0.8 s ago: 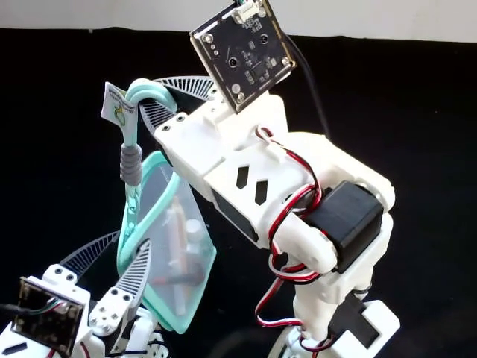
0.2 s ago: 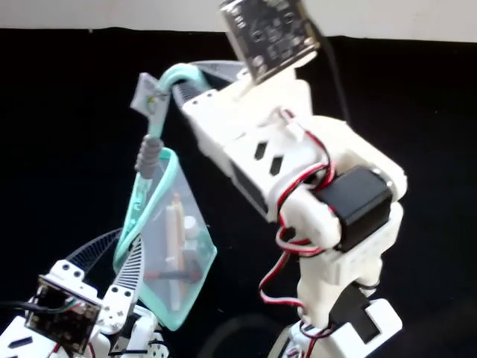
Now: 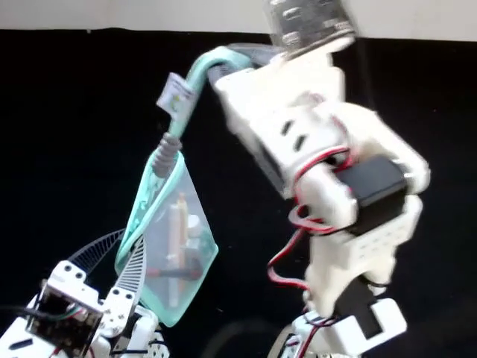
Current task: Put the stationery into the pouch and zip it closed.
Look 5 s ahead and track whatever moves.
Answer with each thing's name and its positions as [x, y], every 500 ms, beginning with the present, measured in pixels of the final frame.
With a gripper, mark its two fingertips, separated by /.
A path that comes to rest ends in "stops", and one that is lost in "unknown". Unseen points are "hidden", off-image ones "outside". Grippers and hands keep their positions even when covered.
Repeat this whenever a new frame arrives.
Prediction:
translucent pouch with mint trim: [168, 239] [173, 229] [174, 228] [174, 226] [167, 222] [157, 209] [132, 187] [93, 171] [125, 177] [158, 196] [167, 217]
left gripper: [126, 229]/[143, 234] [130, 230]/[143, 236] [131, 230]/[144, 236] [130, 230]/[143, 236] [127, 227]/[140, 232] [123, 210]/[136, 216] [99, 179]/[112, 183] [66, 157]/[79, 159] [141, 166]/[153, 170] [203, 190]/[218, 199] [218, 228]/[233, 240]
right gripper: [208, 69]/[224, 47] [316, 39]/[329, 25] [332, 69]/[345, 62] [334, 97]/[352, 95] [309, 123]/[337, 120] [286, 138]/[314, 132] [284, 149]/[309, 143] [294, 176]/[313, 170] [299, 201]/[316, 195] [300, 211]/[317, 205] [300, 212]/[317, 207]

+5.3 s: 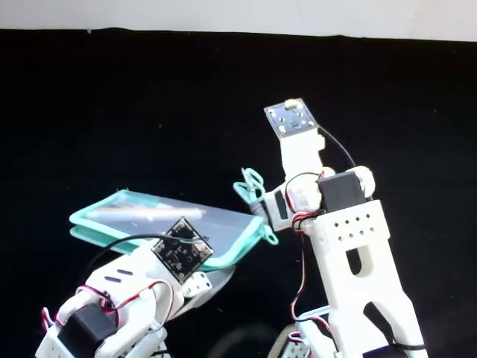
translucent pouch with mint trim: [168, 230] [174, 246] [186, 268] stops
left gripper: [221, 252]/[236, 266] [194, 226]/[225, 252] [187, 206]/[224, 219] [173, 192]/[194, 191] [119, 184]/[125, 184] [83, 218]/[89, 217] [60, 267]/[66, 263] [51, 286]/[57, 282] stops
right gripper: [300, 212]/[317, 207] [300, 212]/[317, 207] [300, 212]/[317, 207] [299, 214]/[316, 208] [304, 229]/[318, 225] [310, 249]/[323, 246] [315, 266]/[326, 264] [317, 275]/[328, 273] [317, 277]/[328, 274] [320, 275]/[331, 274] [326, 273]/[335, 272]

